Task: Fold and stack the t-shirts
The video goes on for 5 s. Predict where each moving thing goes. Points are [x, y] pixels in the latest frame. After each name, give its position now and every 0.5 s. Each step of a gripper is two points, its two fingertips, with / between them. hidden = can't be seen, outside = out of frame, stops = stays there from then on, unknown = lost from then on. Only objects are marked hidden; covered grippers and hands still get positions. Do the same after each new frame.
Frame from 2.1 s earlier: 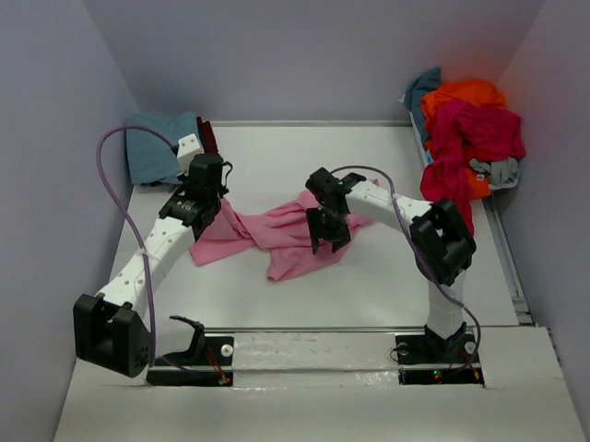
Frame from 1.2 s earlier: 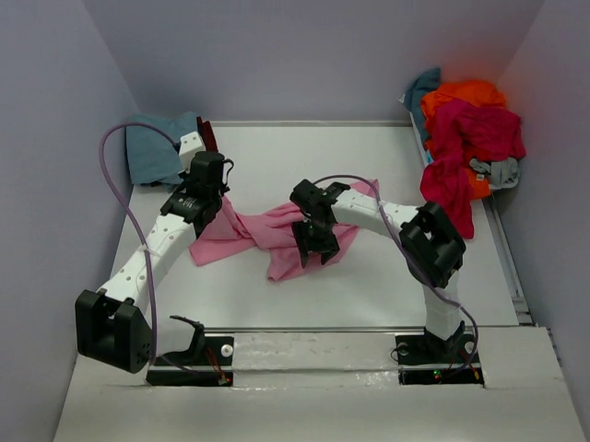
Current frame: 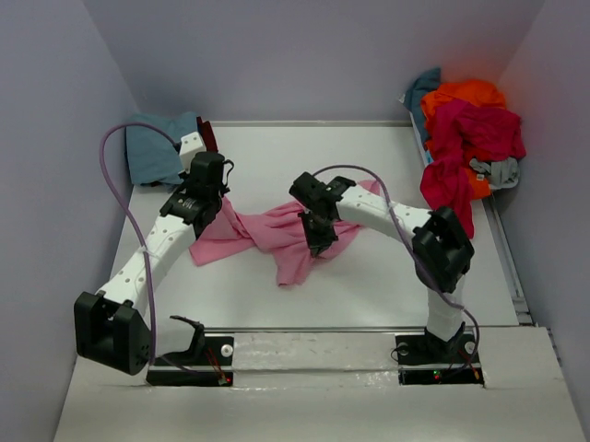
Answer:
pink t-shirt: [285, 229] [280, 218] [272, 216] [278, 217] [277, 195] [289, 188] [293, 199] [297, 211] [295, 219] [296, 218] [295, 208]
robot's left gripper: [210, 182]/[210, 182] [206, 186]/[206, 186] [176, 198]/[176, 198] [157, 183]/[157, 183] [152, 155]/[152, 155] [142, 151]/[142, 151] [132, 147]/[132, 147] [204, 140]/[204, 140] [220, 166]/[220, 166] [234, 155]/[234, 155] [231, 141]/[231, 141]
robot's right gripper: [313, 255]/[313, 255] [340, 206]/[340, 206] [396, 190]/[396, 190] [425, 162]/[425, 162] [443, 128]/[443, 128] [472, 121]/[472, 121] [477, 115]/[477, 115] [392, 116]/[392, 116] [377, 151]/[377, 151] [361, 146]/[361, 146] [378, 133]/[378, 133]

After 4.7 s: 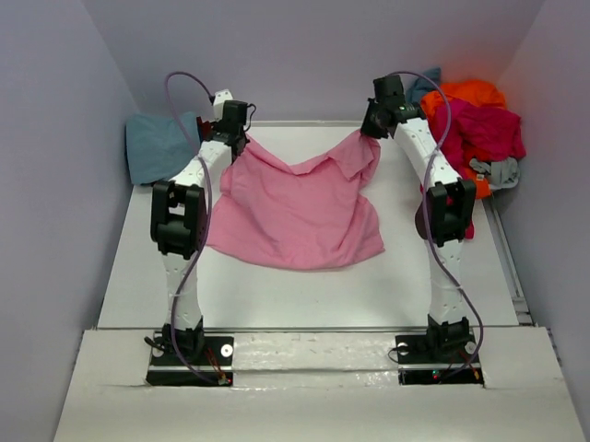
robot's left gripper: [232, 140]/[232, 140] [227, 147]/[228, 146] [213, 161]/[237, 152] [228, 175]/[256, 168] [226, 206]/[254, 200] [228, 216]/[255, 209] [229, 224]/[256, 218] [230, 227]/[257, 222] [230, 229]/[257, 224] [230, 229]/[256, 224] [230, 230]/[252, 225]
robot's right gripper: [366, 132]/[366, 132] [378, 139]/[379, 140] [367, 141]/[390, 150] [361, 191]/[375, 195] [359, 222]/[372, 226] [351, 230]/[363, 233] [353, 238]/[364, 241] [357, 241]/[369, 244] [359, 240]/[369, 243] [358, 245]/[361, 246] [362, 249]/[362, 249]

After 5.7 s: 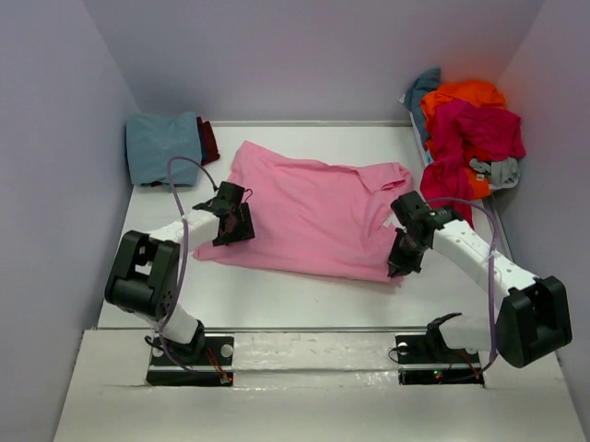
pink t-shirt: [307, 217] [309, 223] [310, 227] [310, 227] [309, 227] [307, 232] [304, 239] stops
robot's left gripper: [226, 241]/[247, 237] [233, 247]/[240, 246] [233, 223]/[253, 219] [243, 226]/[261, 223] [243, 226]/[260, 222] [238, 250]/[254, 244] [221, 261]/[236, 251] [212, 246]/[228, 236] [222, 226]/[239, 220] [236, 231]/[252, 226] [242, 232]/[246, 231]
robot's right gripper: [391, 275]/[391, 275] [396, 279]/[396, 279] [380, 258]/[401, 266] [363, 243]/[377, 247] [356, 241]/[369, 245] [355, 243]/[368, 246] [359, 252]/[372, 255] [359, 237]/[372, 240] [356, 218]/[369, 221] [349, 230]/[361, 233] [351, 234]/[358, 236]

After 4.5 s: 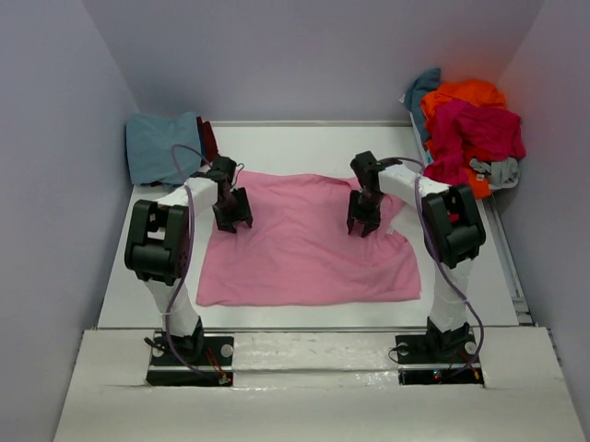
robot's left gripper: [236, 231]/[252, 226] [242, 233]/[246, 232] [234, 239]/[237, 238] [213, 244]/[227, 238] [203, 207]/[224, 199] [216, 206]/[236, 200] [216, 200]/[236, 195] [216, 200]/[236, 195] [216, 202]/[236, 196] [216, 205]/[236, 200] [217, 207]/[237, 202]
robot's right gripper: [349, 232]/[361, 235] [350, 234]/[358, 236] [341, 239]/[347, 241] [340, 238]/[350, 239] [338, 197]/[354, 199] [365, 184]/[380, 189] [370, 172]/[384, 177] [374, 185]/[389, 190] [379, 184]/[393, 189] stops

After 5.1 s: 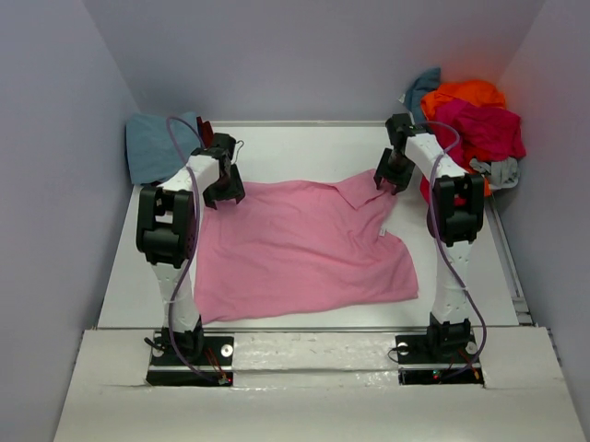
pink t-shirt: [296, 248] [296, 248] [296, 248] [296, 248] [296, 248] [296, 248] [296, 248] [296, 248] [296, 248] [296, 247] [294, 235]
robot's left gripper: [217, 207]/[237, 202] [218, 209]/[237, 204] [218, 209]/[237, 204] [218, 209]/[238, 204] [218, 210]/[238, 205] [218, 210]/[238, 205] [207, 207]/[228, 203] [214, 186]/[233, 182] [211, 185]/[225, 181] [218, 185]/[218, 185] [215, 165]/[215, 165]
robot's right gripper: [381, 188]/[395, 193] [382, 184]/[396, 189] [379, 182]/[393, 187] [373, 188]/[386, 193] [376, 191]/[390, 195] [383, 193]/[384, 193] [383, 193]/[383, 193] [385, 187]/[385, 187] [385, 187]/[385, 187] [385, 187]/[385, 187] [386, 146]/[386, 146]

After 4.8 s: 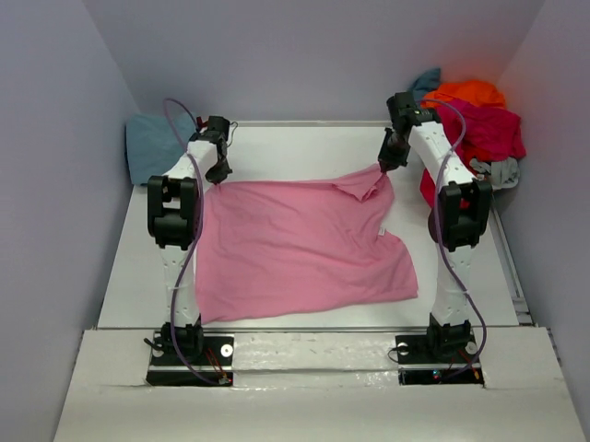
pink t-shirt: [295, 246] [293, 217] [293, 218] [293, 219] [293, 221] [293, 228] [294, 233] stops
robot's left gripper: [216, 182]/[216, 182] [212, 142]/[212, 142] [211, 151]/[211, 151] [211, 151]/[211, 151] [209, 151]/[209, 151] [212, 184]/[212, 184] [211, 184]/[211, 184] [220, 214]/[220, 214] [220, 220]/[228, 217] [219, 217]/[233, 212] [221, 217]/[234, 213]
robot's right gripper: [385, 170]/[385, 170] [387, 137]/[387, 137] [386, 138]/[386, 138] [395, 140]/[395, 140] [385, 144]/[385, 144] [381, 161]/[381, 161] [385, 166]/[385, 166] [386, 197]/[386, 197] [385, 211]/[387, 211] [374, 206]/[388, 210] [361, 211]/[371, 213]

